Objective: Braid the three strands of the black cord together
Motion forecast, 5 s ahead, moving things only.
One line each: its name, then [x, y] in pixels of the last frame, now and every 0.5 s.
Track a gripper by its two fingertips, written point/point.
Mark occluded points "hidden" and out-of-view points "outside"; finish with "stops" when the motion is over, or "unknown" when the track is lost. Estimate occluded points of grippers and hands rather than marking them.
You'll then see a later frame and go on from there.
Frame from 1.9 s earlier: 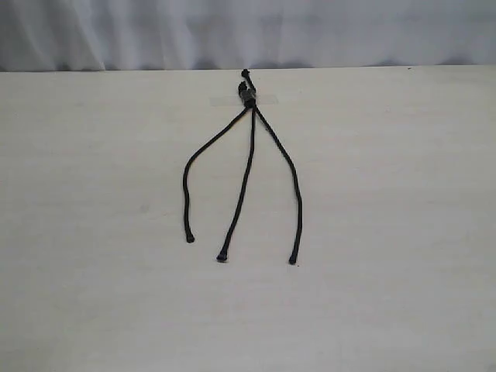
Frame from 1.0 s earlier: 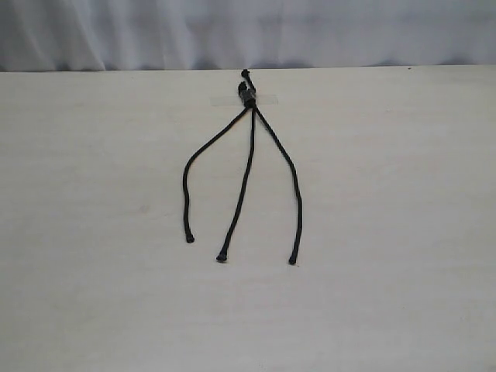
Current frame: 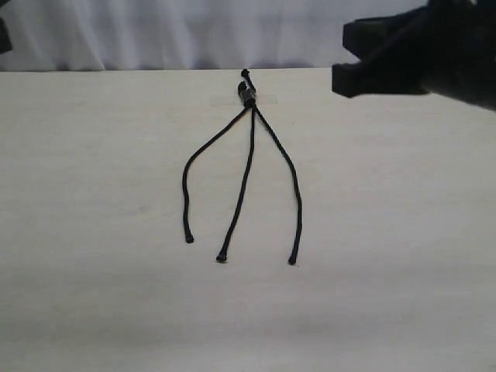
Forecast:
black three-strand cord: [244, 167] [244, 167] [244, 167] [244, 167] [244, 167] [244, 167] [244, 167] [240, 164] [228, 160] [232, 159] [239, 158]
robot's left gripper: outside [103, 54]/[103, 54] [173, 57]/[173, 57] [275, 146]/[275, 146] [180, 97]/[180, 97] [222, 186]/[245, 201] [242, 204]/[261, 223] [247, 197]/[248, 198] [150, 158]/[151, 159] [219, 203]/[220, 204] [182, 159]/[183, 160]
robot's right gripper: [349, 31]/[353, 30] [372, 98]/[376, 97] [377, 102]/[380, 102] stops

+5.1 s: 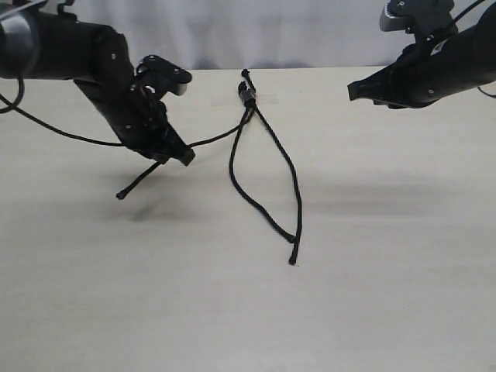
black three-strand cord: [241, 158] [239, 161] [239, 161] [239, 161] [239, 161] [240, 161] [241, 160] [229, 163] [233, 153] [236, 153] [241, 156]
robot's left gripper: [165, 161]/[165, 161] [148, 162]/[162, 169] [148, 126]/[153, 129] [97, 20]/[97, 21] stops
robot's right gripper: [377, 99]/[380, 98] [376, 98]/[379, 98] [325, 111]/[332, 109] [243, 198]/[267, 184] [248, 216]/[254, 211] [269, 149]/[271, 146] [303, 197]/[305, 195] [245, 201]/[247, 199] [312, 131]/[314, 129] [335, 133]/[338, 132] [341, 135]/[373, 132]

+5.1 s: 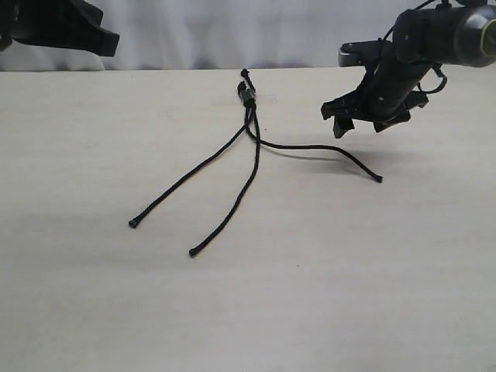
black three-strand cord: [243, 157] [243, 157] [243, 157] [243, 157] [242, 156] [237, 151] [233, 153] [256, 160] [253, 162] [244, 163] [245, 165]
robot's left gripper: [98, 21]/[98, 21] [137, 60]/[137, 60] [214, 165]/[236, 183] [228, 198]/[248, 217] [227, 206]/[240, 220] [216, 172]/[217, 173] [169, 174]/[170, 174] [264, 213]/[265, 213] [183, 169]/[183, 170] [170, 161]/[188, 173] [177, 88]/[177, 88]
robot's right gripper: [338, 133]/[376, 129] [389, 67]/[392, 67] [416, 29]/[419, 29] [416, 28]/[419, 28] [408, 39]/[411, 39] [408, 37]/[411, 37] [408, 36]/[411, 36] [408, 36]/[412, 36] [408, 36]/[412, 36] [408, 36]/[412, 36] [350, 76]/[353, 76]

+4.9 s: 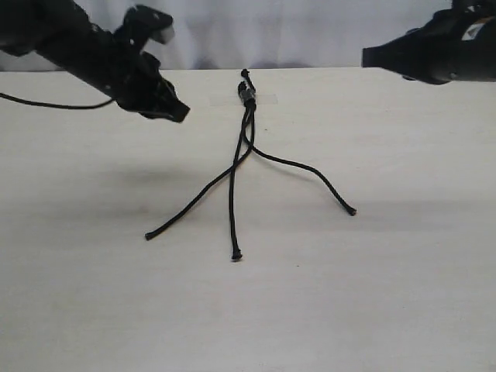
black three-strand cord: [245, 165] [245, 165] [246, 165] [248, 163] [248, 164] [250, 162] [260, 155] [259, 161] [256, 161] [255, 162] [245, 165]
robot's left gripper: [181, 112]/[184, 114] [115, 13]/[115, 13] [110, 5]/[110, 5] [110, 5]/[110, 5] [110, 5]/[110, 5] [110, 5]/[111, 5] [111, 6]/[112, 6] [112, 10]/[113, 10] stops
robot's right gripper: [386, 60]/[389, 60] [237, 180]/[255, 170] [228, 226]/[246, 213] [244, 214]/[246, 212] [249, 211]/[263, 201] [248, 223]/[255, 218] [313, 145]/[315, 143] [293, 206]/[295, 204] [294, 165]/[295, 164] [315, 175]/[316, 173] [278, 211]/[280, 209]

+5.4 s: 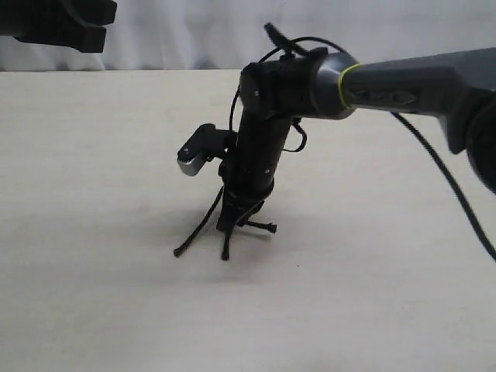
robot's left gripper: [113, 11]/[113, 11] [113, 11]/[113, 11] [123, 16]/[123, 16] [38, 28]/[38, 28] outside outside outside outside outside outside outside
robot's right gripper: [236, 223]/[237, 220] [299, 187]/[303, 183] [290, 128]/[316, 110] [431, 7]/[435, 6] [485, 36]/[489, 37] stops

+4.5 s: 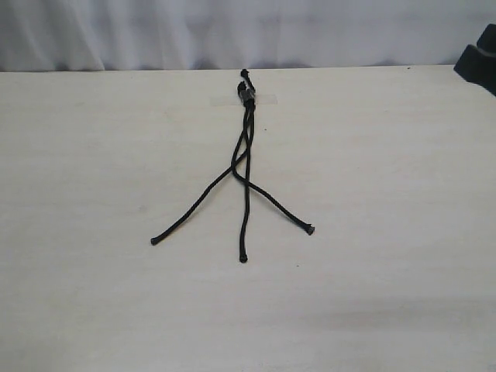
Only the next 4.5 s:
robot's right gripper: [488, 34]/[492, 35] [488, 34]/[492, 35] [481, 44]/[485, 44] outside outside outside outside stops

